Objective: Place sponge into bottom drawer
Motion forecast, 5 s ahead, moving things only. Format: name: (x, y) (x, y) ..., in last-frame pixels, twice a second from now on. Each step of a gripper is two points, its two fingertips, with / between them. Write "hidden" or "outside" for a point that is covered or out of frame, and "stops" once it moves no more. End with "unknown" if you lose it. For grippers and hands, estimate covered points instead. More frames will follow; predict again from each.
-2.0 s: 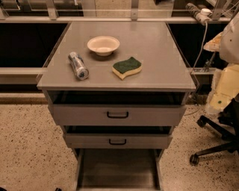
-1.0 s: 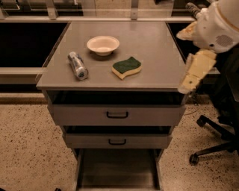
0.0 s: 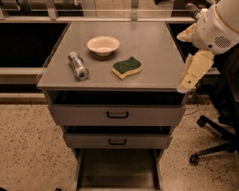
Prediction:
green and yellow sponge: (127, 68) (127, 68) (127, 68) (127, 68) (127, 68) (127, 68) (126, 69) (125, 70) (124, 70) (127, 70) (134, 72)
robot gripper with yellow fingers: (181, 91)/(177, 37) (164, 80)/(162, 35) (149, 76)/(149, 38) (138, 76)/(138, 42) (128, 79)/(129, 48) (127, 82)/(128, 54) (125, 82)/(125, 58) (124, 80)/(124, 61) (124, 79)/(123, 63) (126, 78)/(126, 64) (133, 78)/(133, 66)

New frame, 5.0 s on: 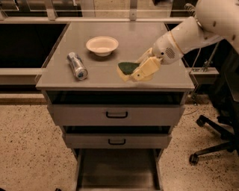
green and yellow sponge: (134, 72) (143, 82) (151, 93) (152, 108) (152, 127) (153, 150) (153, 158) (149, 168) (142, 177) (135, 181) (133, 182)
robot gripper with yellow fingers: (133, 78)/(133, 66) (139, 89)/(140, 77) (146, 100)/(148, 89) (144, 114)/(148, 103) (145, 132)/(149, 123) (146, 153)/(150, 146) (146, 161)/(150, 155) (142, 170)/(146, 165) (136, 179)/(139, 174) (129, 183)/(133, 179) (128, 185)/(131, 180)

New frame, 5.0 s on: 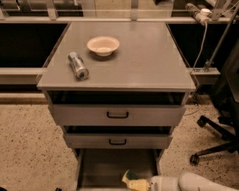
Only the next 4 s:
green and yellow sponge: (133, 182) (134, 176) (136, 175) (136, 175) (134, 178) (133, 180) (131, 182) stops
robot gripper with yellow fingers: (128, 185)/(131, 180) (129, 178)/(132, 173) (131, 175)/(134, 172) (131, 176)/(134, 172) (129, 178)/(133, 175) (128, 181)/(131, 178) (127, 183)/(130, 180) stops

